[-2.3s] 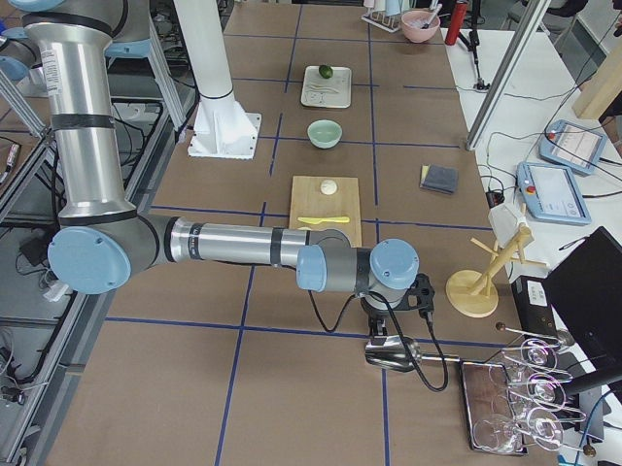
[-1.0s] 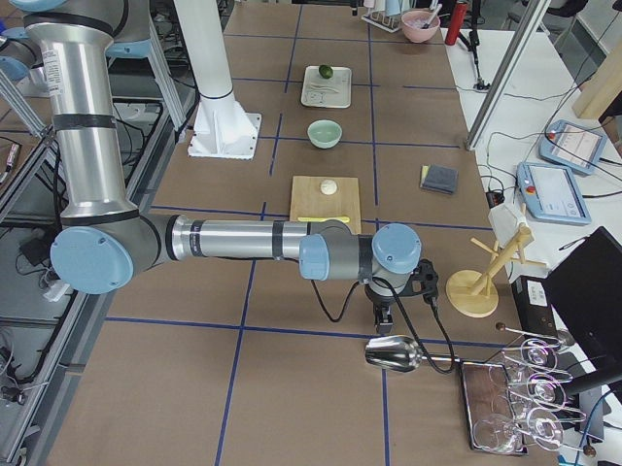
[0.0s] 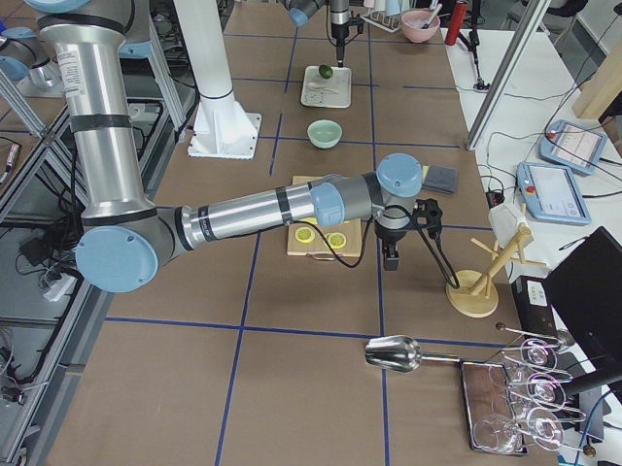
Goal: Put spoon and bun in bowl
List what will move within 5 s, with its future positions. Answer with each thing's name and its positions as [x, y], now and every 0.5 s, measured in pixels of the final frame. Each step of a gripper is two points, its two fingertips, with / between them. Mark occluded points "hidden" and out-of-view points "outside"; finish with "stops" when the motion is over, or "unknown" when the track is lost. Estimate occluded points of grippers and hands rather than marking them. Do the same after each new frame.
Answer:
white spoon: [323, 88] [323, 88] [323, 88] [323, 88] [323, 88] [323, 88] [325, 87] [334, 83] [342, 79] [347, 81] [350, 86]
robot's left gripper: [342, 57]/[341, 66] [336, 72]/[335, 82] [332, 78]/[331, 88] [331, 81]/[330, 91] [329, 85]/[329, 91] [328, 87]/[328, 92] [328, 88]/[328, 90] [330, 84]/[330, 86] [345, 79]/[345, 81] [350, 80]/[351, 81] [354, 88]/[355, 89]
robot's right gripper: [385, 235]/[388, 267] [378, 207]/[378, 236] [372, 192]/[371, 219] [371, 186]/[370, 212] [370, 184]/[369, 211] [369, 184]/[368, 210] [367, 184]/[366, 209] [365, 176]/[364, 200] [358, 168]/[356, 189] [342, 170]/[340, 189] [329, 173]/[327, 190]

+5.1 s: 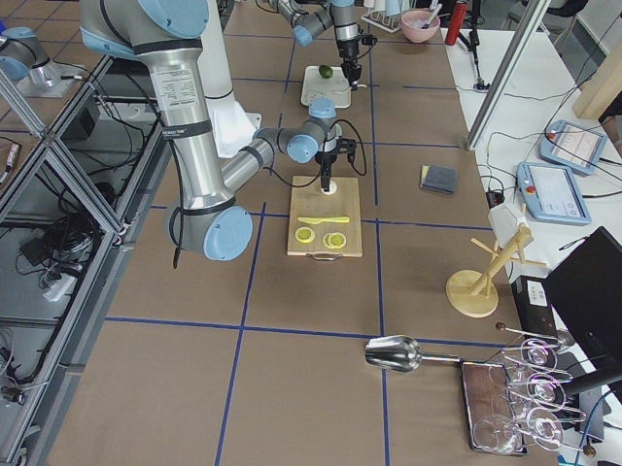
white spoon: [351, 86] [347, 95] [342, 103] hidden hidden hidden hidden hidden [334, 130] stops
white round bun: [328, 186] [329, 187] [330, 187] [333, 186] [337, 183] [340, 175] [342, 165] [334, 149] [323, 131] stops
robot's left gripper: [353, 90]/[355, 90] [349, 98]/[351, 98] [345, 106]/[347, 107] [338, 118]/[340, 118] [332, 123]/[334, 124] [341, 118]/[344, 119] [345, 105]/[353, 110] [357, 75]/[360, 83] [368, 51]/[369, 60] [377, 28]/[375, 39] [379, 12]/[375, 24]
robot's right gripper: [328, 173]/[327, 191] [327, 178]/[326, 194] [328, 182]/[327, 194] [333, 185]/[333, 189] [338, 181]/[338, 184] [339, 178]/[339, 180] [341, 167]/[341, 170] [335, 141]/[335, 143] [320, 127]/[320, 129] [322, 118]/[320, 129] [326, 111]/[323, 129]

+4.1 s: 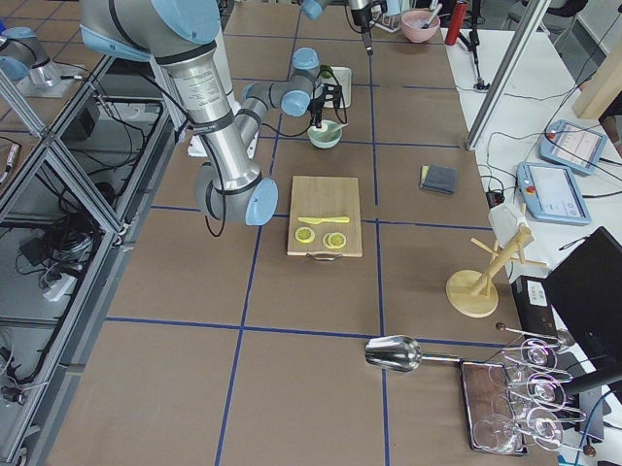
robot's left gripper: [370, 46]/[371, 56] [377, 24]/[376, 35] [378, 10]/[375, 22] outside/[375, 9] outside outside outside outside outside stops
robot's right gripper: [319, 126]/[319, 128] [323, 116]/[320, 129] [327, 111]/[324, 129] [331, 110]/[328, 129] [339, 121]/[337, 141] [357, 158]/[358, 180] [368, 213]/[373, 238] [366, 276]/[374, 307] [353, 296]/[362, 330] [352, 300]/[360, 334] [352, 292]/[356, 326]

